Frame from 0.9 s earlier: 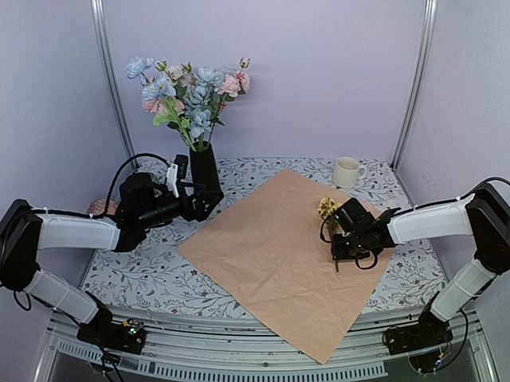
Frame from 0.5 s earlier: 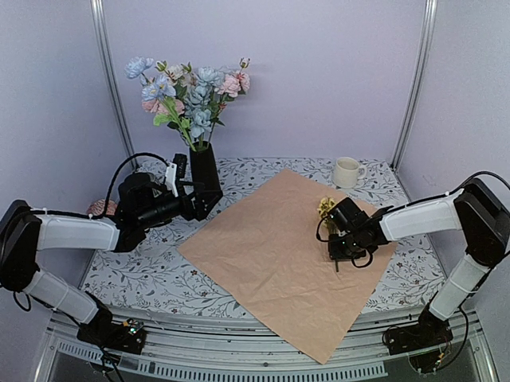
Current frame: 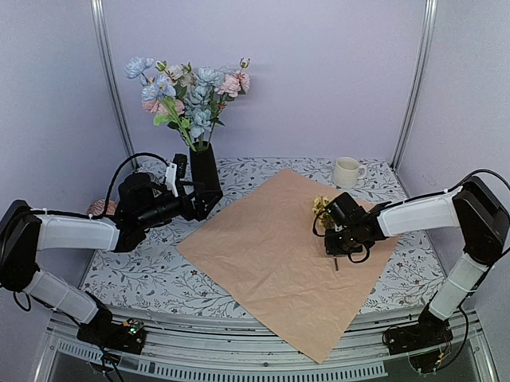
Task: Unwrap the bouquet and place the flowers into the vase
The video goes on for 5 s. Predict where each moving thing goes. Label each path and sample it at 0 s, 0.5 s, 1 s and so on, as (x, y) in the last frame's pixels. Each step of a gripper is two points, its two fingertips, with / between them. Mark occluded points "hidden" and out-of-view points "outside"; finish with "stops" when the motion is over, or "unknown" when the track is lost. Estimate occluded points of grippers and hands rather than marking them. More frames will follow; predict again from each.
yellow flower bunch: (327, 224) (313, 187) (296, 166) (275, 165) (256, 157) (238, 148) (224, 125) (225, 110) (227, 109) (224, 108) (217, 118)
robot's left gripper: (205, 186)/(222, 194) (218, 190)/(234, 197) (245, 174)/(257, 184) (267, 172)/(275, 179) (271, 180)/(272, 180) (243, 170)/(244, 170) (214, 128)/(215, 128) (224, 115)/(224, 116) (220, 108)/(220, 108) (217, 114)/(218, 114) (209, 129)/(210, 129)
robot's right gripper: (332, 246)/(334, 246) (328, 219)/(330, 219) (301, 200)/(302, 199) (280, 210)/(280, 209) (268, 222)/(279, 205) (290, 235)/(308, 213) (298, 233)/(318, 211) stops

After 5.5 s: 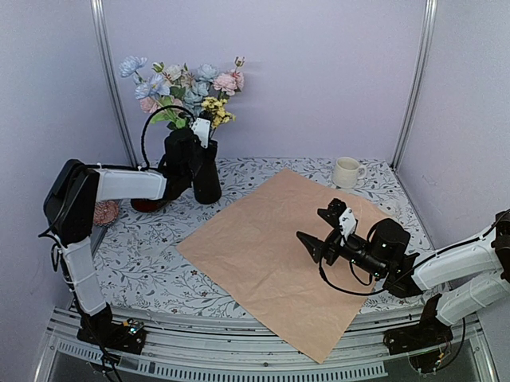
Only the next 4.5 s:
robot's left gripper: (206, 136)/(206, 136) (203, 140)/(207, 141) (199, 152)/(213, 156) (196, 160)/(219, 168) (161, 177)/(188, 184) (125, 191)/(155, 192) (115, 199)/(142, 199) (117, 193)/(144, 194) (121, 194)/(147, 197) (121, 194)/(147, 197)
robot's right gripper: (297, 234)/(317, 212) (297, 234)/(317, 212) (297, 234)/(317, 212) (297, 235)/(316, 213) (296, 235)/(316, 213) (355, 192)/(380, 189) (383, 200)/(408, 197) (381, 194)/(405, 191) (386, 195)/(411, 194) (386, 194)/(412, 193)

